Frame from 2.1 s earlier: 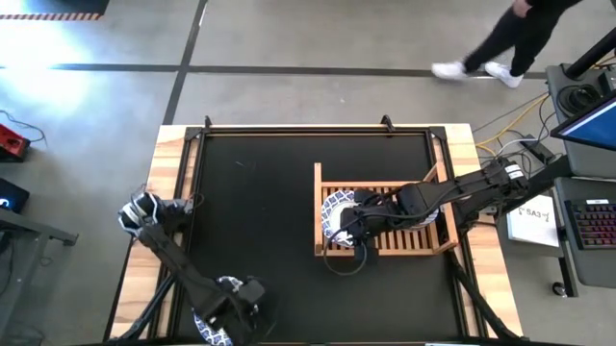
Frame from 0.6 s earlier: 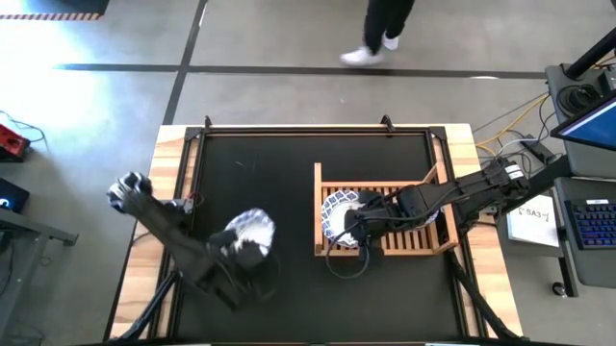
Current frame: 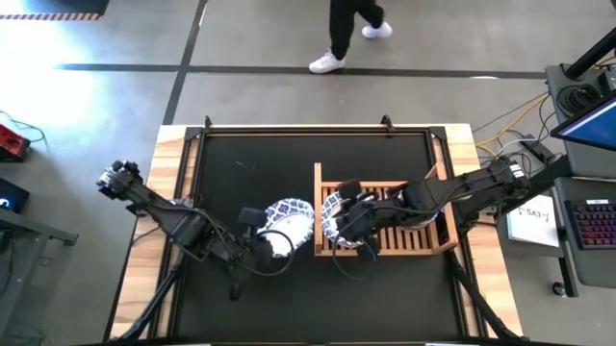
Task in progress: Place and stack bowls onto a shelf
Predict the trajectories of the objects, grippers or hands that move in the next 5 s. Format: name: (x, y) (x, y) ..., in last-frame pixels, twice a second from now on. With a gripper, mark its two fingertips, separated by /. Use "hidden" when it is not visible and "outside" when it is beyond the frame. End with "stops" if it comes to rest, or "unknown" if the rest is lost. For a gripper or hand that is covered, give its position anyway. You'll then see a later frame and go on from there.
blue and white patterned bowl: (287, 227) (297, 230) (306, 236) (313, 232) (322, 220) (350, 215) stops
left gripper: (273, 234)/(275, 237) (282, 237)/(284, 241) (290, 242)/(291, 246) (294, 236)/(290, 253) (295, 229)/(291, 246) (299, 216)/(291, 232) (296, 213)/(290, 229) (295, 210)/(290, 227) (295, 210)/(290, 227) (286, 207)/(286, 223) (274, 201)/(278, 217)
right gripper: (332, 216)/(337, 235) (320, 229)/(328, 240) (319, 234)/(329, 245) (330, 239)/(331, 245) (336, 226)/(337, 231) (353, 224)/(353, 229) (348, 226)/(348, 231) (346, 226)/(346, 231) (344, 225)/(345, 234) (345, 220)/(346, 233) (354, 210)/(355, 225)

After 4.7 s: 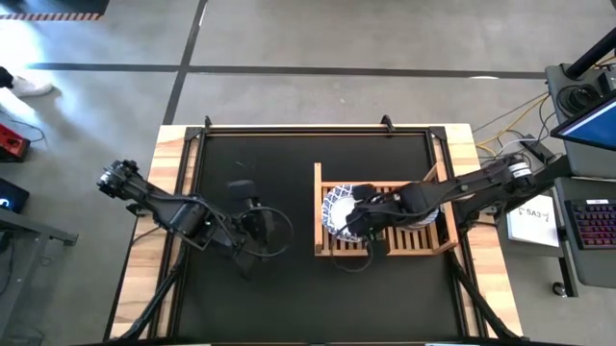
left gripper: (280, 205)/(283, 221) (270, 199)/(275, 215) (262, 194)/(269, 209) (261, 194)/(269, 209) (262, 198)/(270, 212) stops
right gripper: (346, 216)/(347, 232) (359, 206)/(360, 221) (369, 196)/(370, 210) (375, 183)/(374, 196) (387, 169)/(381, 180) (396, 161)/(391, 174) (404, 153)/(399, 167) (410, 146)/(403, 159) (415, 138)/(407, 151) (429, 126)/(418, 137) (441, 118)/(430, 125)

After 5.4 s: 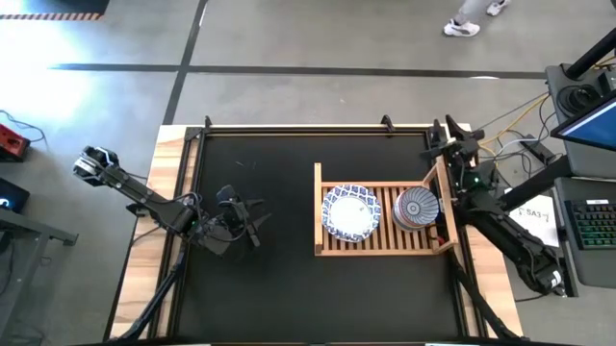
left gripper: (265, 200)/(272, 213) (265, 200)/(272, 213) (265, 200)/(272, 213) (265, 201)/(272, 214) (264, 205)/(270, 219) (261, 202)/(267, 216) (248, 176)/(259, 187) (237, 164)/(248, 174) (225, 154)/(236, 162) (217, 149)/(228, 159) (218, 149)/(229, 159)
right gripper: (448, 114)/(436, 118) (451, 115)/(439, 119) (454, 116)/(442, 120) (457, 117)/(445, 120) (460, 117)/(448, 120) stops

